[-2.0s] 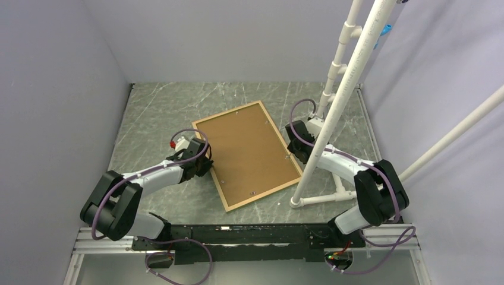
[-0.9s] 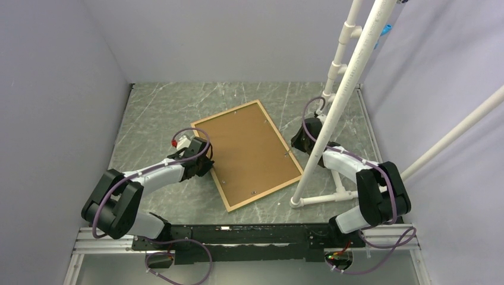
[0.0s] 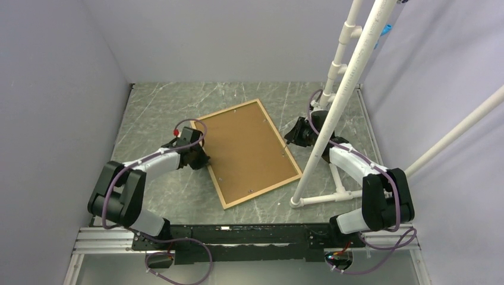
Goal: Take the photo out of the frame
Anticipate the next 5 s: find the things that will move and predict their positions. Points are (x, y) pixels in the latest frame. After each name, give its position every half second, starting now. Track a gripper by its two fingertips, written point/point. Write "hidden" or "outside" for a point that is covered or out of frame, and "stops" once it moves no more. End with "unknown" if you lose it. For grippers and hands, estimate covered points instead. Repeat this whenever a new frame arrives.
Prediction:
green wooden picture frame: (244, 150) (238, 146) (238, 146) (238, 146) (238, 146) (238, 146) (237, 145) (230, 137) (226, 131) stops
orange-handled screwdriver: (289, 142) (288, 150) stops
robot's left gripper: (208, 164)/(208, 163) (196, 161)/(203, 157) (192, 172)/(206, 165) (208, 184)/(217, 181) (183, 174)/(189, 171) (207, 170)/(220, 167) (248, 192)/(262, 196) (215, 183)/(231, 181) (202, 185)/(217, 174) (225, 176)/(232, 161) (231, 182)/(239, 167)
robot's right gripper: (286, 136)/(289, 137) (284, 146)/(287, 147) (283, 148)/(286, 148) stops

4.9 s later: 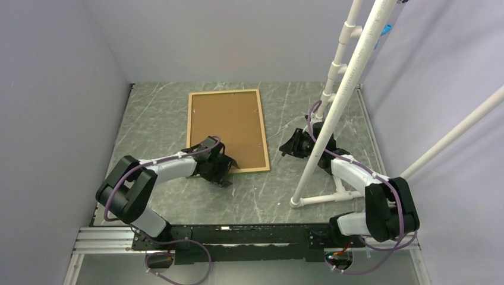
green wooden picture frame: (226, 131) (232, 131) (257, 133) (244, 141) stops
orange-handled screwdriver: (286, 152) (287, 154) (288, 153) (286, 147) (285, 143) (284, 141) (283, 139) (282, 139) (282, 139) (283, 138) hidden
robot's left gripper: (231, 183)/(238, 168) (236, 173)/(240, 166) (232, 170)/(232, 169) (211, 178)/(212, 177) (199, 190)/(212, 178) (201, 190)/(216, 180) (205, 189)/(219, 179) (213, 184)/(227, 177) (216, 187)/(223, 182) stops
robot's right gripper: (281, 148)/(283, 149) (282, 150)/(284, 151) (283, 150)/(286, 150) (279, 146)/(282, 146) (279, 139)/(282, 139) (280, 136)/(283, 135) (279, 135)/(282, 134) (278, 134)/(281, 134) (279, 133)/(282, 133) (282, 132)/(285, 132) (285, 130)/(289, 130)

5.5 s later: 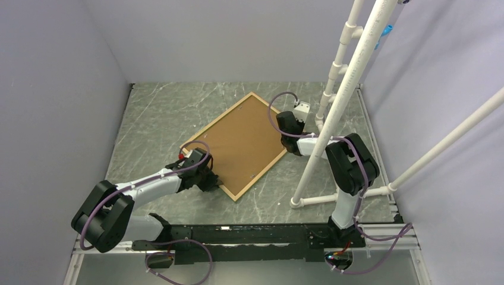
orange-handled screwdriver: hidden (293, 128) (278, 134) (265, 141) (262, 146) (258, 148) (255, 151) (254, 159) (254, 161) (256, 156) (269, 137)
robot's left gripper: (219, 185)/(220, 184) (215, 185)/(216, 183) (214, 177)/(228, 172) (242, 158)/(253, 158) (259, 164)/(267, 164) (261, 166)/(261, 166) (252, 173)/(252, 173) (252, 178)/(252, 178) (252, 179)/(252, 179) (241, 173)/(246, 173) (213, 184)/(224, 182)
robot's right gripper: (293, 127)/(297, 128) (292, 121)/(295, 122) (279, 129)/(281, 129) (261, 141)/(263, 142) (257, 143)/(259, 144) (257, 145)/(260, 148) (259, 147)/(265, 148) (249, 158)/(250, 157) (247, 159)/(247, 159) (251, 152)/(253, 152) (279, 112)/(282, 112)

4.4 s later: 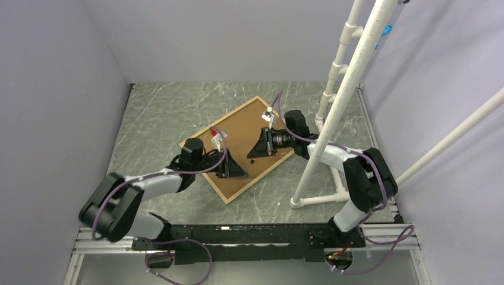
orange-handled screwdriver: (254, 158) (267, 139) (280, 121) (286, 112) (287, 110) (288, 113) (289, 118) (292, 122) (295, 126) (293, 132) (296, 135)
robot's left gripper: (244, 175)/(248, 175) (216, 181)/(226, 179) (213, 190)/(224, 185) (215, 188)/(221, 185) (220, 186)/(220, 186) (217, 185)/(218, 185) (213, 185)/(214, 185) stops
robot's right gripper: (248, 155)/(249, 155) (278, 114)/(281, 114) (285, 111)/(287, 111) (285, 111)/(288, 110) (285, 109)/(288, 109) (286, 109)/(289, 109) (289, 116)/(292, 116) (293, 121)/(296, 121) (294, 124)/(297, 124) (289, 129)/(292, 130) (291, 128)/(294, 128)

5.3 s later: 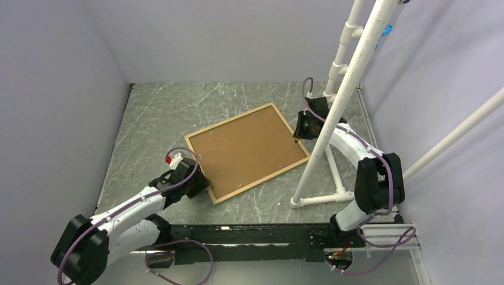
orange-handled screwdriver: (298, 137) (324, 151) (325, 157) (310, 155) (298, 154) (304, 160) (304, 161) (294, 158) stops
robot's left gripper: (201, 189)/(210, 182) (194, 184)/(210, 175) (201, 172)/(219, 169) (215, 174)/(231, 173) (221, 180)/(237, 180) (230, 172)/(246, 176) (238, 168)/(253, 174) (249, 165)/(262, 171) (255, 168)/(264, 174) (258, 170)/(262, 173) (259, 170)/(261, 172)
robot's right gripper: (295, 135)/(298, 136) (324, 147)/(327, 149) (318, 165)/(320, 166) (303, 152)/(305, 154) (293, 146)/(295, 147) (303, 161)/(305, 163) (305, 163)/(307, 165) (304, 158)/(313, 165) (301, 160)/(310, 166) (299, 156)/(306, 161) (293, 150)/(301, 158)

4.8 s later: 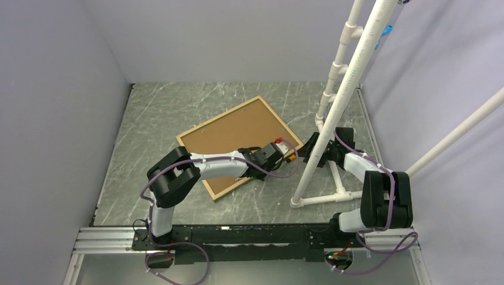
green wooden picture frame: (239, 144) (237, 145) (236, 144) (235, 143) (232, 141) (230, 140) (230, 140) (228, 138) (216, 127) (202, 121) (190, 118)
robot's left gripper: (259, 171)/(261, 172) (256, 172)/(259, 174) (257, 165)/(259, 167) (257, 163)/(260, 165) (245, 151)/(260, 162) (231, 161)/(245, 178) (233, 154)/(242, 168) (233, 155)/(235, 159) (217, 126)/(221, 130) (199, 104)/(204, 106) (181, 105)/(186, 105)
robot's right gripper: (296, 153)/(304, 159) (290, 146)/(297, 156) (281, 146)/(288, 158) (272, 148)/(275, 155) (268, 144)/(269, 147) (265, 141)/(266, 145) (264, 140)/(266, 144) (263, 131)/(267, 141) (290, 106)/(300, 118) (292, 117)/(304, 128) (291, 127)/(303, 137)

